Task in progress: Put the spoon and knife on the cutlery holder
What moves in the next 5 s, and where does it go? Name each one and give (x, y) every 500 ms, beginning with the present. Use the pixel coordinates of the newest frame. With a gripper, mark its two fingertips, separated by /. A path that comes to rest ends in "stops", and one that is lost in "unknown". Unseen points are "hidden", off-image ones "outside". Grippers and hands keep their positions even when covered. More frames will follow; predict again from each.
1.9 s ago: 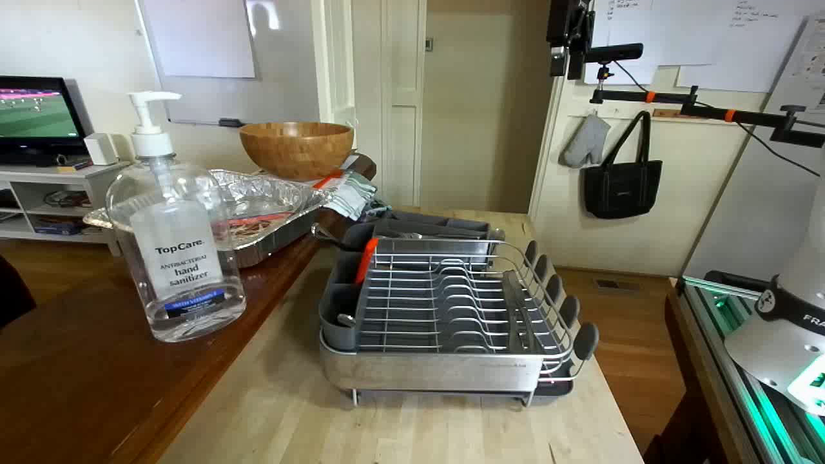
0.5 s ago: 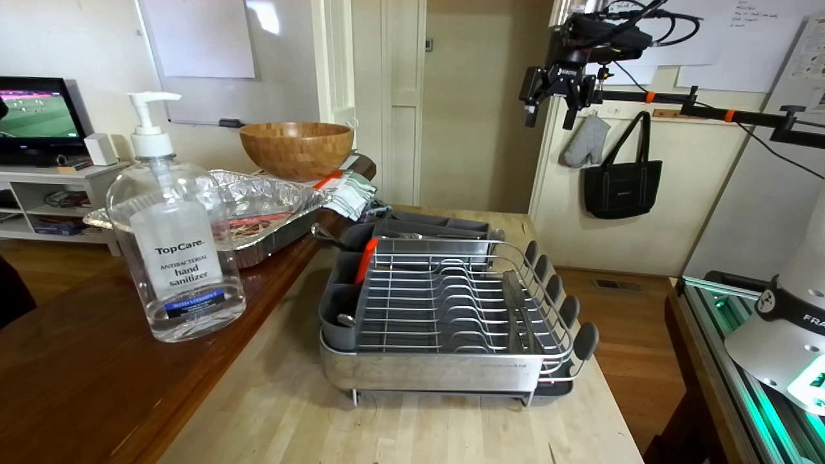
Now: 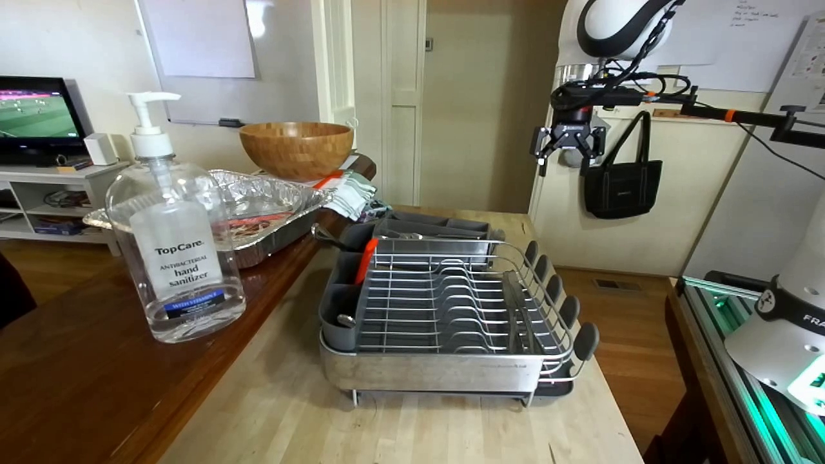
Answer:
gripper: (582, 176)/(544, 177) (566, 175)/(530, 171) (561, 205)/(527, 193) (560, 216)/(527, 205) (557, 224)/(525, 212) (543, 237)/(511, 226) (538, 245)/(507, 236) (529, 244)/(499, 234) (528, 245)/(497, 235) (527, 253)/(496, 243) (521, 250)/(491, 242)

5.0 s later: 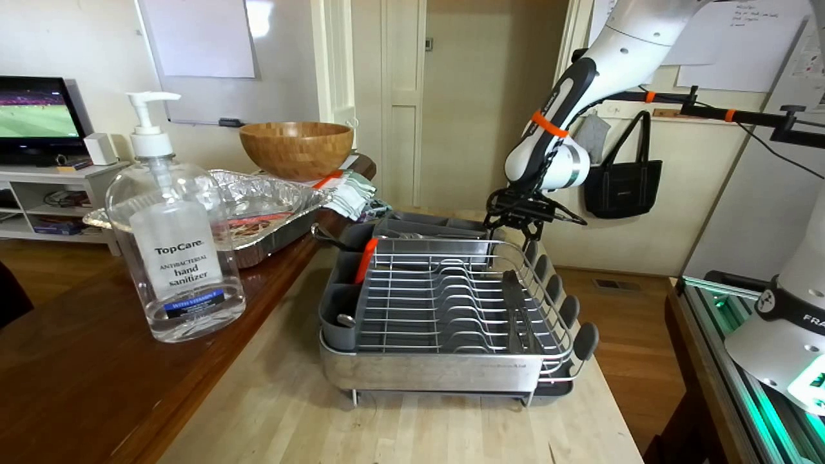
metal spoon: (505, 249) (505, 249) (505, 249) (505, 249) (505, 249) (505, 249) (505, 249) (507, 250) (512, 250) (516, 229) (510, 209)
gripper: (521, 250)/(491, 242) (526, 250)/(493, 246) (532, 251)/(500, 248) (537, 249)/(504, 246) (529, 243)/(497, 237) (529, 249)/(497, 244) (530, 252)/(499, 246) (520, 250)/(503, 247) (513, 247)/(510, 246) (516, 224)/(513, 223) (504, 200)/(501, 200)

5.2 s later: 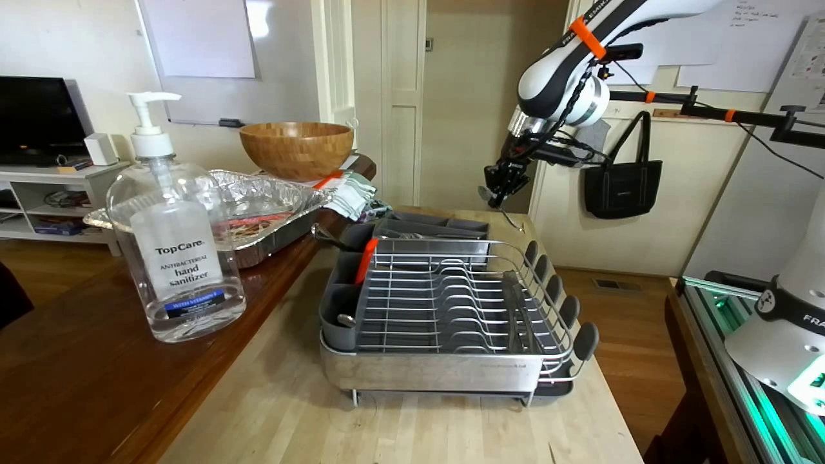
metal spoon: (501, 210) (499, 210) (487, 215) (485, 223) (467, 225) (451, 228) (442, 232) (440, 238) stops
gripper: (495, 207)/(492, 207) (493, 209)/(490, 209) (477, 215)/(476, 216) (477, 225)/(476, 226) (460, 224)/(460, 225) (446, 229)/(446, 230) (438, 230)/(438, 231) (439, 240)/(438, 241) (438, 246)/(437, 248) (434, 220)/(428, 229) (441, 188)/(438, 191)

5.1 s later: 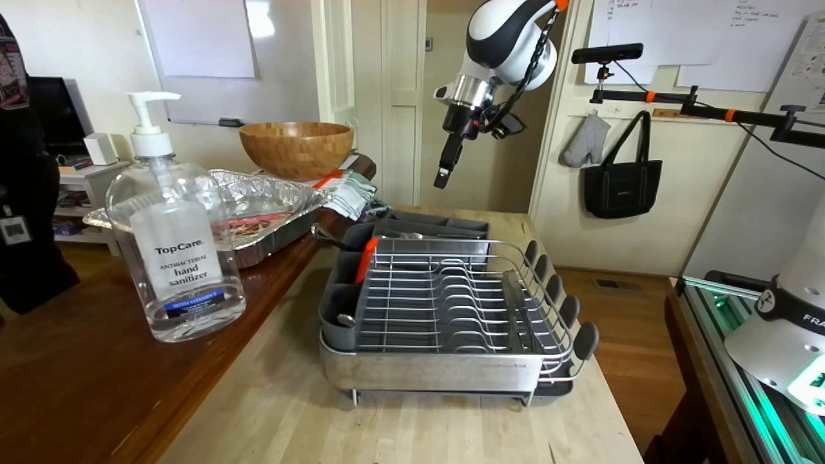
metal table knife: (349, 250) (349, 250) (349, 250) (349, 250) (349, 250) (349, 250) (349, 250) (348, 249) (347, 249) (343, 235) (345, 209)
gripper: (441, 187)/(439, 189) (441, 187)/(442, 188) (416, 171)/(426, 175) (391, 193)/(419, 196) (381, 204)/(419, 208) (375, 210)/(413, 219) (356, 222)/(391, 236) (336, 232)/(368, 247) (330, 242)/(345, 250) (334, 242)/(337, 244) (324, 205)/(328, 207)

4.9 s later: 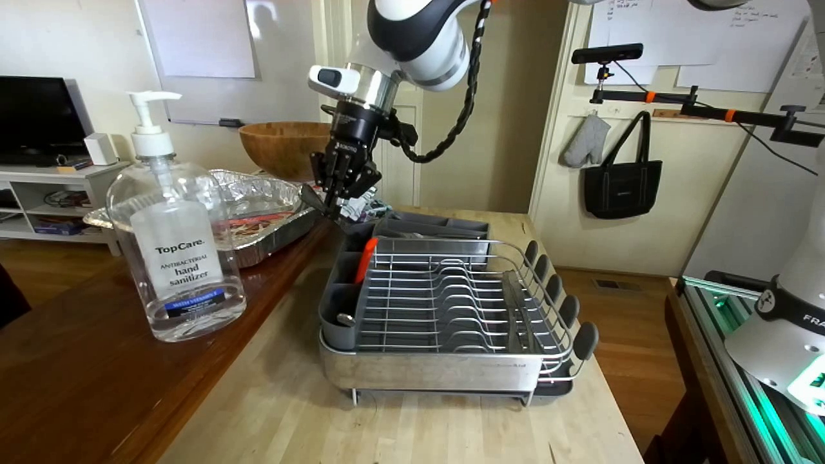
metal table knife: (339, 218) (366, 188) (443, 178) (504, 166) (526, 161) (519, 167) (505, 179) (500, 184) (493, 186) (477, 193) (472, 210)
gripper: (329, 219)/(332, 221) (354, 178)/(359, 179) (446, 171)/(452, 171) (519, 167)/(523, 166) (530, 162)/(533, 161) (529, 160)/(532, 159) (509, 182)/(511, 180) (505, 185)/(507, 184) (498, 188)/(500, 186) (483, 191)/(485, 190) (481, 215)/(483, 213)

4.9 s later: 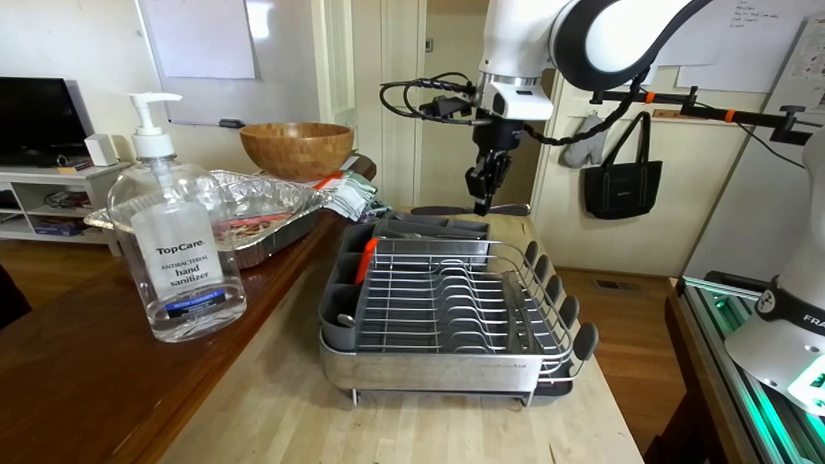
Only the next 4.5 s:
metal table knife: (472, 210) (475, 208) (482, 194) (503, 201) (523, 208) (536, 206) (530, 204) (517, 204) (500, 198) (493, 203)
gripper: (480, 213)/(482, 211) (483, 215)/(485, 213) (490, 193)/(492, 192) (512, 208)/(513, 206) (538, 226)/(539, 224) (547, 207)/(548, 205) (545, 213)/(545, 212) (530, 212)/(531, 211) (507, 201)/(508, 200) (502, 202)/(503, 200)

